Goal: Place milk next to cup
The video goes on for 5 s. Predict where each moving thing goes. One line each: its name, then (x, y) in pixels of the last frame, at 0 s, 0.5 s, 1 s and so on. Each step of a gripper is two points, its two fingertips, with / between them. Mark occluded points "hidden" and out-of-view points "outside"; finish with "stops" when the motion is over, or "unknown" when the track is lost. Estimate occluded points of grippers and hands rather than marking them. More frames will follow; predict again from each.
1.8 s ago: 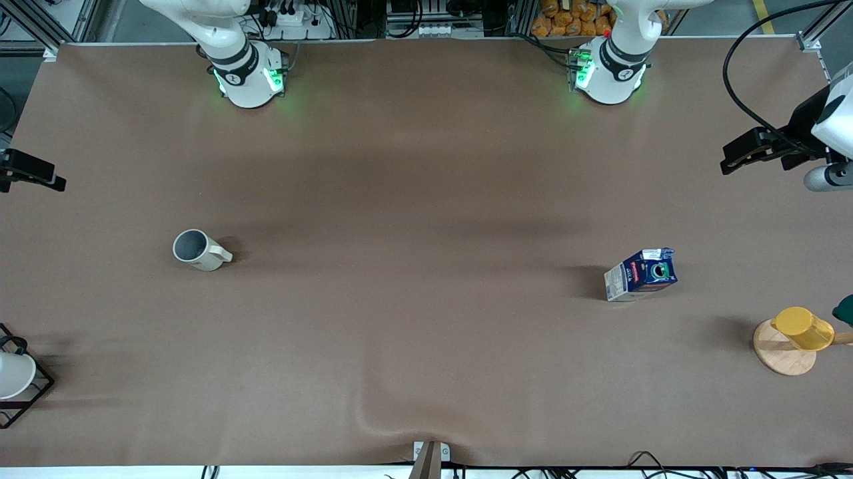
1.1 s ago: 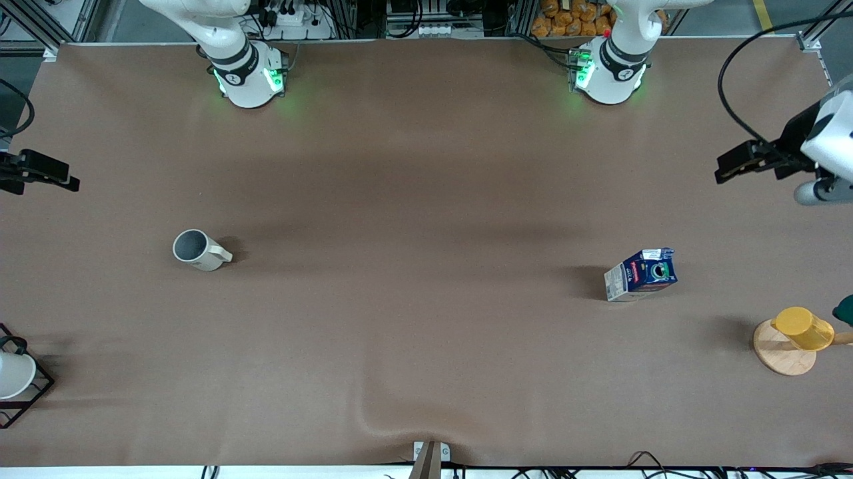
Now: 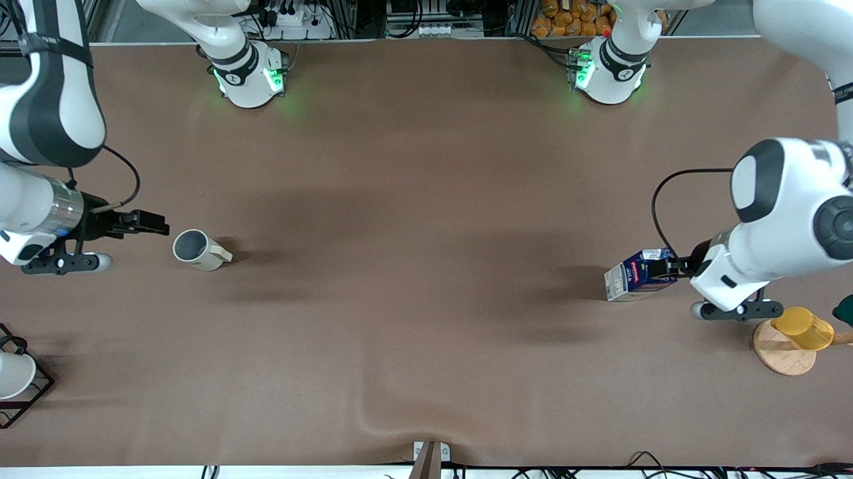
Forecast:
grey mug: (201, 250) (201, 250) (201, 250) (205, 250) (206, 250) (207, 250) (207, 250) (207, 250) (211, 251) (267, 240) (364, 241)
blue and white milk carton: (641, 274) (641, 274) (641, 274) (641, 274) (642, 274) (646, 278) (664, 278) (666, 266) (661, 262) (658, 253) (650, 248)
robot's left gripper: (653, 275)/(698, 273) (643, 273)/(686, 272) (639, 270)/(681, 268) (638, 270)/(679, 268) (641, 269)/(674, 268) (649, 272)/(670, 272) (672, 269)/(695, 268) (673, 252)/(697, 251) (670, 248)/(696, 248) (668, 237)/(693, 237) (661, 234)/(687, 235)
robot's right gripper: (125, 235)/(166, 232) (158, 242)/(194, 248) (166, 244)/(199, 255) (176, 247)/(207, 260) (182, 246)/(214, 259) (184, 245)/(216, 258) (192, 245)/(216, 256) (199, 251)/(213, 257) (211, 253)/(212, 254) (257, 237)/(258, 238) (384, 222)/(385, 222)

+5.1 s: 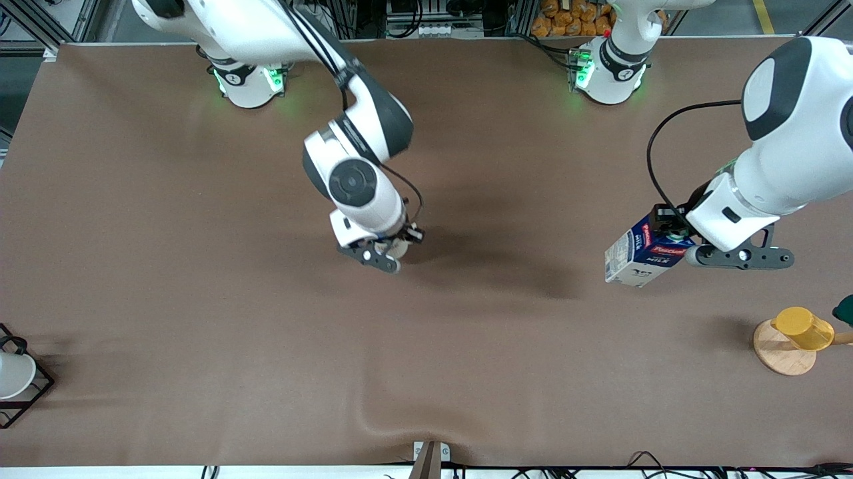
blue and white milk carton: (646, 247) (629, 244) (577, 230) (558, 224) (513, 205) (448, 191) (427, 191) (415, 193) (410, 198) stops
robot's left gripper: (656, 233)/(681, 234) (639, 229)/(664, 230) (582, 211)/(606, 210) (563, 206)/(586, 205) (509, 184)/(532, 183) (436, 171)/(457, 171) (412, 174)/(431, 175) (404, 174)/(423, 176) (406, 182)/(425, 183) (406, 187)/(424, 188) (395, 189)/(426, 191)
robot's right gripper: (401, 234)/(402, 235) (408, 252)/(410, 253) (412, 241)/(414, 242) (404, 238)/(420, 247) (321, 250)/(357, 269) (208, 227)/(251, 238) (57, 176)/(106, 173) (31, 177)/(86, 175) (32, 174)/(82, 174) stops

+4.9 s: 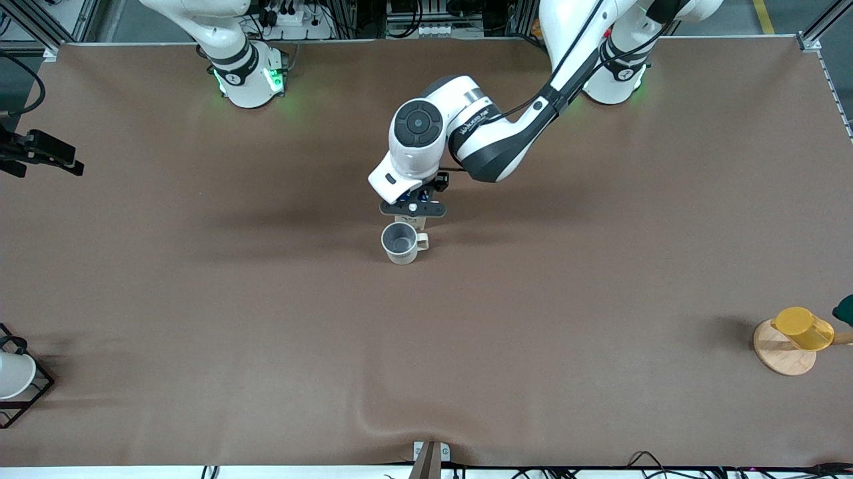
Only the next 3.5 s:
robot's left gripper: (398, 189)/(425, 190) (395, 180)/(438, 182) (523, 211)/(572, 202) (652, 220)/(707, 216) (687, 207)/(743, 201) (712, 181)/(768, 171) stops
robot's right gripper: (27, 172)/(80, 171) (23, 171)/(76, 170) (18, 170)/(71, 170) (14, 170)/(68, 169) (12, 170)/(66, 169) (13, 171)/(67, 171) (10, 172)/(64, 172) (17, 175)/(70, 174)

